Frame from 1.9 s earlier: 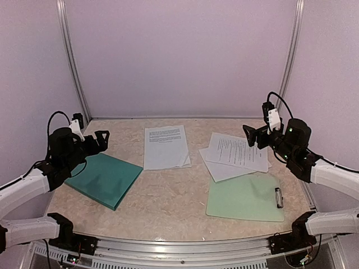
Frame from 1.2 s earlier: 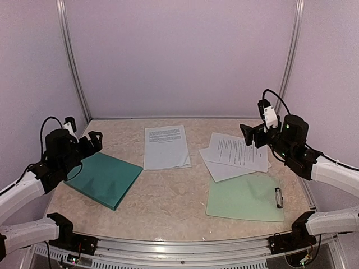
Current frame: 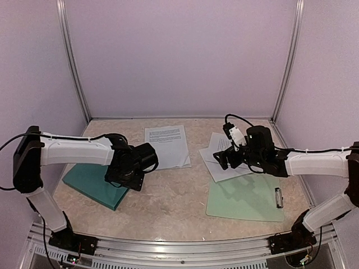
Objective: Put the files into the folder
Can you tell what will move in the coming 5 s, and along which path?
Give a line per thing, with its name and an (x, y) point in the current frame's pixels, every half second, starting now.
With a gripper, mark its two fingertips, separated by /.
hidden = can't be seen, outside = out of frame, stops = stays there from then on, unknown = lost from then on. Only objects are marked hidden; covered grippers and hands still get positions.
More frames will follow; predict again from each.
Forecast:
teal folder: (104, 178) (104, 178) (104, 177) (104, 176) (103, 173) (105, 169) (120, 164) (131, 173) (142, 182) (142, 186) (138, 188)
robot's left gripper: (114, 179)/(135, 185) (110, 187)/(123, 195) (109, 190)/(120, 197) (111, 187)/(119, 194) (113, 184)/(118, 189) (122, 180)/(122, 180) (136, 171)/(136, 171) (142, 183)/(142, 183) (150, 195)/(150, 195) (155, 209)/(155, 209) (141, 205)/(141, 205)
robot's right gripper: (214, 155)/(231, 144) (212, 157)/(229, 146) (211, 157)/(228, 146) (212, 159)/(229, 148) (211, 159)/(228, 148) (211, 159)/(227, 148) (211, 160)/(228, 149) (210, 160)/(227, 148) (199, 165)/(216, 154) (193, 174)/(210, 165) (184, 186)/(202, 177)

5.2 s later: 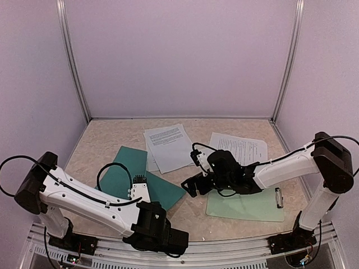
teal folder: (136, 188) (156, 184) (161, 182) (159, 178) (154, 175) (141, 179) (138, 179) (136, 179) (136, 178) (137, 176) (142, 172)
robot's left gripper: (144, 202)/(144, 202) (160, 193)/(160, 193) (161, 194)/(161, 194) (151, 190)/(151, 190) (136, 190)/(136, 190) (118, 198)/(118, 198) (108, 192)/(114, 192) (101, 177)/(110, 175) (97, 171)/(107, 170) (114, 169)/(123, 171) (131, 159)/(131, 159)
robot's right gripper: (182, 185)/(199, 176) (184, 179)/(203, 176) (193, 180)/(212, 181) (192, 186)/(211, 186) (190, 181)/(209, 180) (184, 181)/(204, 179) (178, 186)/(197, 183) (171, 184)/(190, 180) stops

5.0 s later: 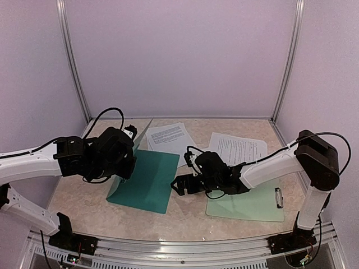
teal folder: (141, 172) (166, 173) (159, 170) (156, 175) (158, 178) stops
robot's left gripper: (130, 160)/(130, 160) (141, 146)/(141, 146) (117, 155)/(120, 154) (90, 172)/(106, 167) (109, 160)/(128, 156) (143, 162)/(161, 160) (150, 159)/(166, 159) (178, 153)/(194, 154) (182, 156)/(197, 158) stops
robot's right gripper: (171, 185)/(190, 182) (177, 180)/(196, 176) (180, 182)/(199, 179) (178, 184)/(197, 180) (186, 174)/(206, 170) (201, 168)/(221, 164) (216, 158)/(234, 159) (243, 155)/(259, 163) (263, 159)/(274, 169) (263, 164)/(272, 173) (263, 161)/(269, 171)

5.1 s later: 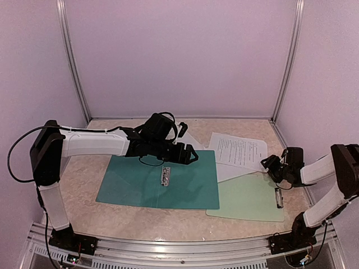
white titled document with full-page text: (237, 152) (237, 152) (237, 152) (239, 150) (241, 145) (240, 137) (227, 142) (211, 147) (206, 159) (207, 168) (204, 166)
robot's left gripper: (182, 157)/(197, 158) (182, 157)/(197, 159) (182, 158)/(197, 159) (182, 157)/(197, 159) (178, 155)/(194, 157) (168, 145)/(183, 148) (163, 139)/(178, 143) (159, 129)/(172, 139) (157, 129)/(167, 142) (161, 129)/(166, 146) (177, 116)/(177, 138)
robot's right gripper: (262, 161)/(269, 170) (262, 161)/(267, 169) (264, 165)/(265, 169) (265, 168)/(265, 168) (269, 146)/(269, 146) (260, 125)/(260, 125) (252, 111)/(252, 111) (215, 128)/(215, 128) (223, 135)/(223, 135) (231, 147)/(231, 147) (229, 146)/(229, 146)

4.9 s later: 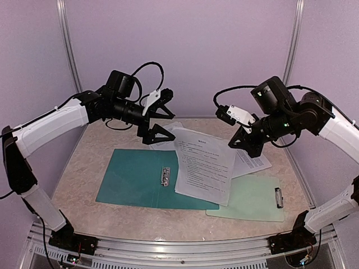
white titled document with full-page text: (204, 166) (201, 166) (202, 167) (201, 169) (198, 170) (189, 169) (183, 164) (183, 163) (183, 163) (184, 164) (186, 161)
robot's left gripper: (173, 118)/(174, 138) (185, 126)/(182, 145) (187, 139)/(186, 146) (186, 144)/(186, 144) (185, 148)/(185, 148) (172, 146)/(172, 146) (164, 144)/(164, 144) (164, 144)/(164, 144) (164, 143)/(164, 143) (164, 143)/(164, 143) (165, 137)/(166, 143)
robot's right gripper: (230, 144)/(230, 144) (227, 148)/(227, 148) (227, 148)/(227, 148) (227, 147)/(227, 147) (223, 152)/(229, 141) (225, 154)/(234, 140) (214, 168)/(220, 155) (207, 164)/(209, 155) (205, 163)/(206, 157) (205, 161)/(205, 161) (207, 159)/(207, 159)

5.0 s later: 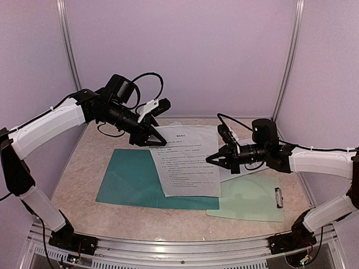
white titled document with full-page text: (186, 161) (186, 153) (182, 151) (177, 156) (173, 160) (174, 161) (175, 163) (175, 163) (169, 160) (167, 160) (165, 162)
robot's left gripper: (165, 137)/(166, 143) (139, 110)/(154, 120) (97, 125)/(117, 124) (107, 160)/(129, 158) (123, 186)/(146, 187) (126, 192)/(146, 192) (129, 193)/(141, 192) (129, 193)/(138, 193) (130, 193)/(137, 193) stops
robot's right gripper: (207, 159)/(207, 159) (205, 151)/(205, 151) (187, 138)/(187, 138) (184, 154)/(184, 154) (190, 153)/(190, 153) (191, 155)/(191, 155) (192, 156)/(192, 156) (192, 157)/(192, 157) (184, 154)/(184, 154) (179, 153)/(179, 153) (178, 155)/(178, 155)

